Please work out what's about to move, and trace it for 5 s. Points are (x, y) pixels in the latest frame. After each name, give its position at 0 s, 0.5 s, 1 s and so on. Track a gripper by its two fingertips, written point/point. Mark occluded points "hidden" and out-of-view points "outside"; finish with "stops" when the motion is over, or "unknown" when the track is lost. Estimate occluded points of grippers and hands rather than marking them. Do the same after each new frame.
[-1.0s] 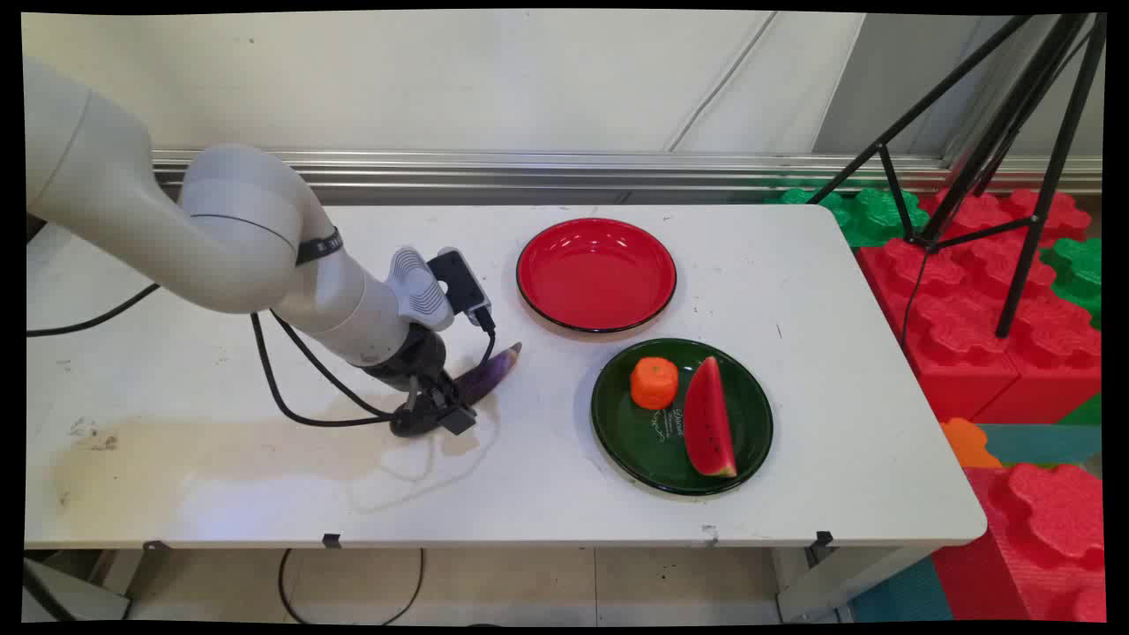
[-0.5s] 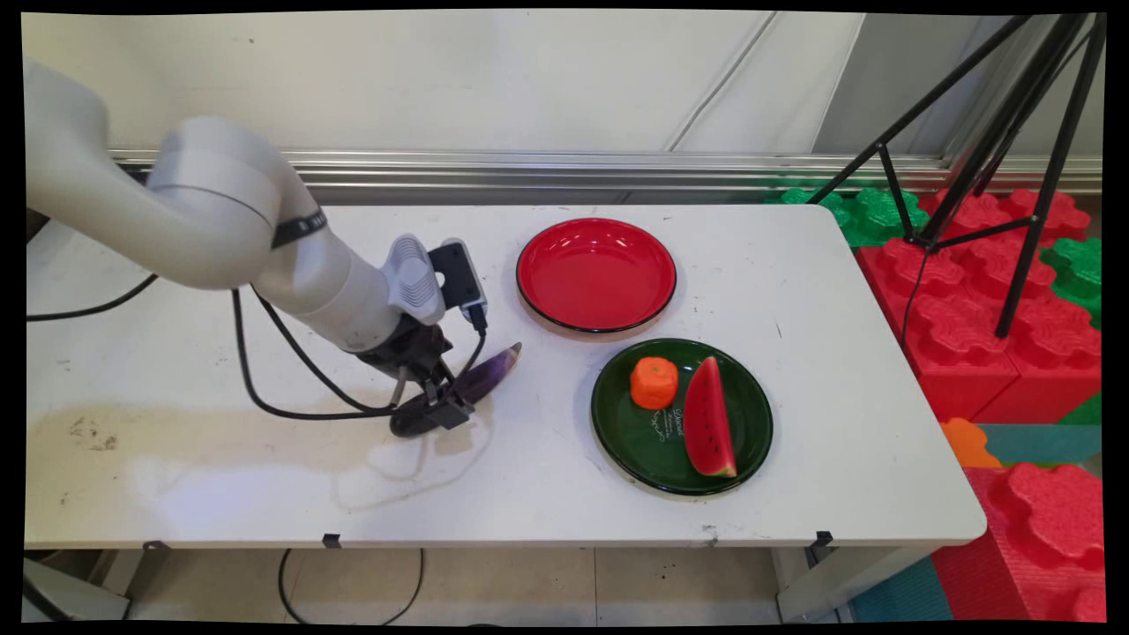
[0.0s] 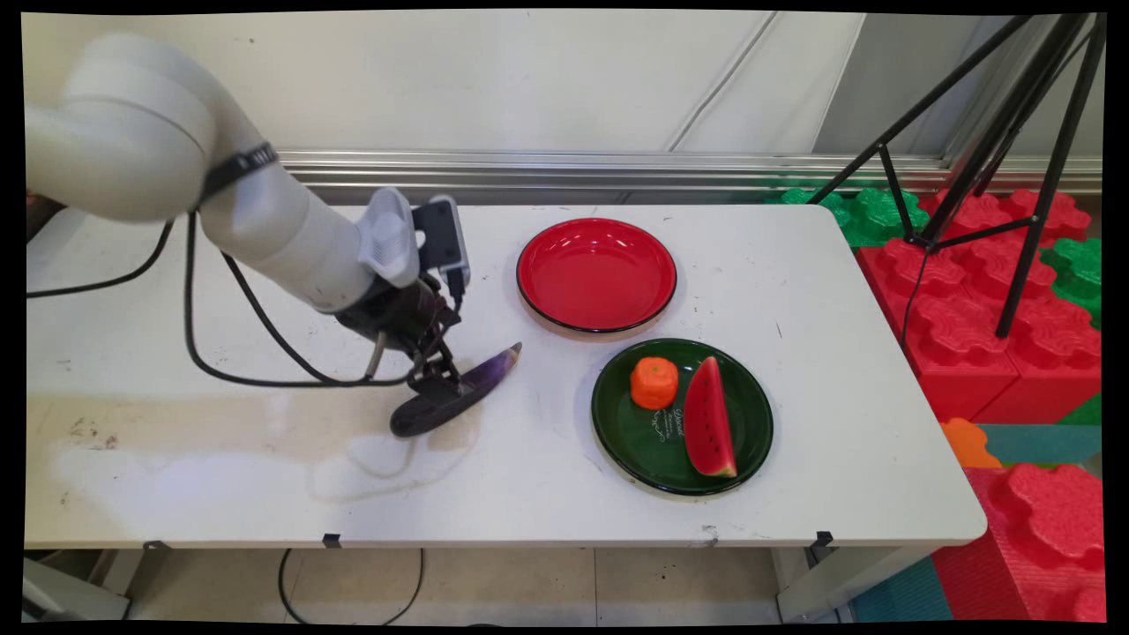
orange carrot piece: (654, 383) (654, 383) (654, 383) (654, 383) (654, 383) (654, 383) (656, 385) (656, 375) (666, 322) (653, 252) (586, 215)
robot gripper: (444, 392)/(450, 333) (472, 367)/(478, 300) (534, 349)/(538, 282) (590, 370)/(590, 299) (628, 386)/(626, 319) (646, 405)/(646, 342) (653, 406)/(653, 362) (654, 395)/(656, 356) (662, 340)/(666, 302) (648, 272)/(655, 234) (579, 233)/(586, 198)

